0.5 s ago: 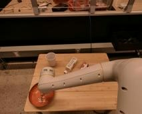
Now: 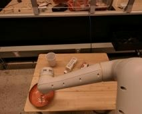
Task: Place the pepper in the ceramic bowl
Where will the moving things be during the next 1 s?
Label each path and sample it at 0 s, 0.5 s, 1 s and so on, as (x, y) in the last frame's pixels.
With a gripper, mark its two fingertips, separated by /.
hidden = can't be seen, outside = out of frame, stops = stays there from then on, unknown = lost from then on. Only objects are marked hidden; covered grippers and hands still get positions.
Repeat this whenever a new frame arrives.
robot's right gripper: (46, 94)/(41, 92) (49, 95)/(37, 90) (46, 94)/(39, 91)

